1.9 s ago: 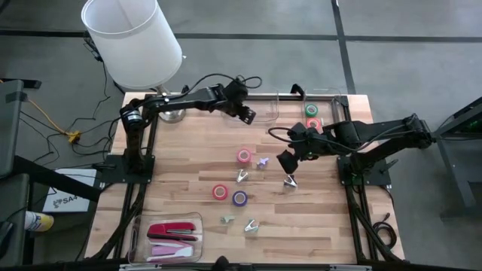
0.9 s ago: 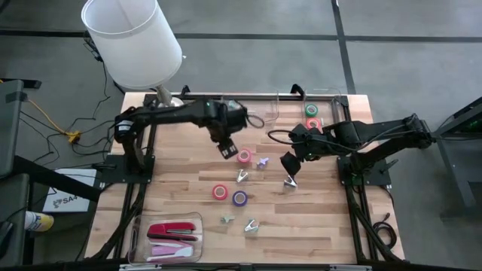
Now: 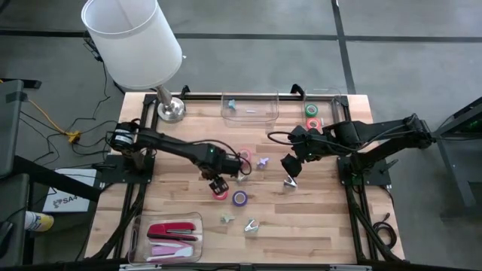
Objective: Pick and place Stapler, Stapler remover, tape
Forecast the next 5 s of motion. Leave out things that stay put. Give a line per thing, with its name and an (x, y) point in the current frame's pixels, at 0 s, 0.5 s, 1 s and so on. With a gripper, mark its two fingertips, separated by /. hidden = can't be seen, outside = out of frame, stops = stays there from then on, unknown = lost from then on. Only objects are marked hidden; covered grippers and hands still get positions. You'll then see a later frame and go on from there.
red tape roll: (220, 192) (220, 192) (220, 192) (220, 192) (219, 191) (219, 189) (224, 173) (240, 146) (247, 125) (249, 117) (250, 117)
robot's left gripper: (209, 172)/(215, 183) (212, 179)/(219, 188) (210, 182)/(217, 191) (213, 183)/(218, 189) (214, 184)/(217, 188) (215, 183)/(215, 184) (221, 165)/(222, 167) (241, 140)/(241, 142) (249, 110)/(250, 112) stops
robot's right gripper: (282, 161)/(291, 149) (282, 161)/(291, 150) (282, 161)/(291, 150) (281, 161)/(291, 150) (281, 160)/(291, 150) (281, 160)/(291, 149) (280, 155)/(291, 145) (271, 149)/(280, 136) (265, 143)/(270, 127) (259, 139)/(260, 120) (253, 137)/(254, 117)

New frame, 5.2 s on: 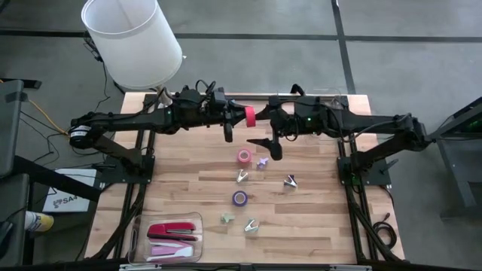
red tape roll: (250, 117) (250, 118) (250, 120) (251, 120) (252, 120) (268, 113) (288, 104) (303, 102) (310, 110) (316, 119) (317, 126)
robot's left gripper: (253, 109)/(253, 110) (253, 110)/(253, 112) (253, 111)/(253, 112) (253, 112)/(254, 115) (252, 109)/(254, 121) (246, 106)/(250, 119) (243, 103)/(248, 116) (242, 103)/(247, 116) (241, 105)/(246, 118) stops
robot's right gripper: (248, 140)/(248, 120) (245, 141)/(245, 124) (245, 132)/(245, 126) (245, 131)/(245, 129) (246, 130)/(246, 127) (257, 120)/(257, 118) (281, 107)/(282, 106) (304, 97)/(306, 97) (311, 101)/(313, 101) (313, 122)/(314, 121) (311, 128)/(313, 128)

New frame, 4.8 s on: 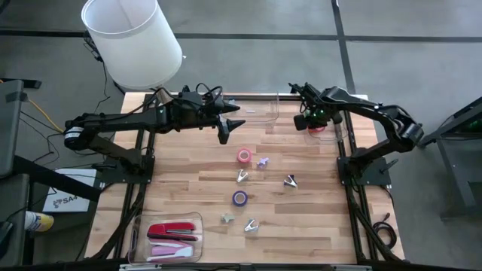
robot's left gripper: (240, 107)/(245, 120) (240, 107)/(245, 120) (240, 107)/(245, 119) (240, 107)/(245, 119) (240, 107)/(245, 119) (239, 108)/(244, 121) (240, 122)/(245, 134) (239, 143)/(243, 153) (240, 150)/(239, 162) (242, 154)/(238, 166) (243, 156)/(240, 164)
robot's right gripper: (311, 128)/(313, 127) (312, 132)/(314, 131) (312, 133)/(315, 133) (310, 134)/(315, 133) (309, 135)/(316, 133) (309, 130)/(317, 129) (307, 118)/(314, 117) (308, 112)/(315, 111) (306, 115)/(312, 113) stops

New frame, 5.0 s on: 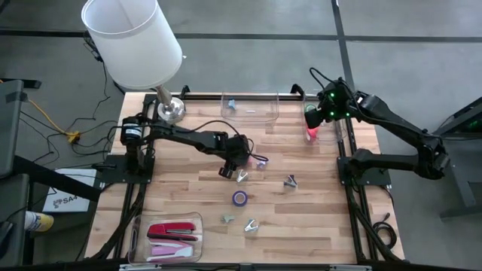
pink tape roll: (244, 156) hidden hidden hidden hidden (280, 114) (286, 110) (292, 107) (297, 103) stops
robot's left gripper: (243, 156)/(240, 164) (243, 158)/(240, 165) (246, 156)/(246, 157) (268, 145)/(268, 147) (281, 132)/(281, 134) (280, 121)/(280, 123) (289, 116)/(289, 118) (295, 112)/(294, 114) (297, 110)/(297, 112) stops
robot's right gripper: (306, 117)/(312, 114) (306, 118)/(312, 115) (306, 118)/(312, 115) (298, 121)/(302, 117) (285, 122)/(287, 115) (287, 119)/(290, 112) (291, 113)/(294, 105) (300, 106)/(301, 98) (299, 105)/(301, 96) (290, 102)/(292, 93) (293, 96)/(293, 94)

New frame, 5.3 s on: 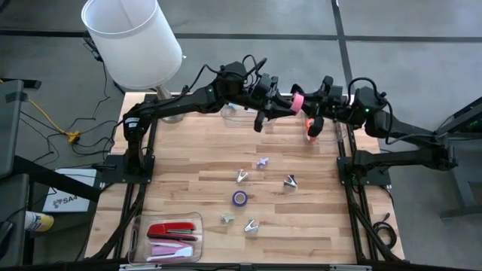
pink tape roll: (297, 103) (299, 101) (303, 100) hidden hidden hidden hidden (321, 124) stops
robot's left gripper: (297, 111)/(296, 114) (298, 106)/(296, 115) (293, 97)/(292, 112) (278, 92)/(280, 106) (271, 102)/(273, 115) (264, 108)/(267, 121) (261, 110)/(264, 123) (261, 111)/(264, 123) (261, 110)/(263, 123) (244, 116)/(248, 128) (236, 129)/(238, 141)
robot's right gripper: (292, 96)/(293, 94) (294, 95)/(295, 93) (301, 95)/(302, 94) (319, 96)/(320, 95) (328, 106)/(330, 106) (332, 114)/(333, 114) (331, 122)/(333, 122) (330, 122)/(336, 122) (328, 124)/(336, 122) (321, 117)/(330, 115) (313, 115)/(321, 112)

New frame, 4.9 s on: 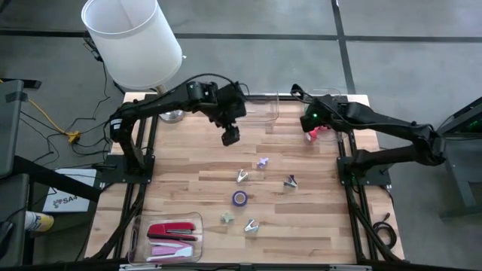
dark blue tape roll: (240, 198) (240, 198) (240, 198) hidden hidden hidden hidden hidden hidden (290, 130) (302, 118)
robot's left gripper: (236, 123)/(239, 135) (229, 158)/(229, 170) (231, 188)/(225, 201) (241, 197)/(233, 208) (240, 201)/(232, 211) (238, 203)/(234, 209) (237, 205)/(236, 207) (246, 190)/(245, 192) (269, 162)/(268, 164) (294, 134)/(294, 136) (308, 123)/(307, 126)
robot's right gripper: (315, 115)/(323, 113) (310, 117)/(317, 113) (309, 116)/(316, 111) (308, 115)/(314, 109) (308, 115)/(314, 109) (308, 115)/(314, 109) (308, 115)/(314, 109) (305, 118)/(311, 111) (299, 120)/(303, 113) (302, 112)/(305, 102) (309, 109)/(312, 98)

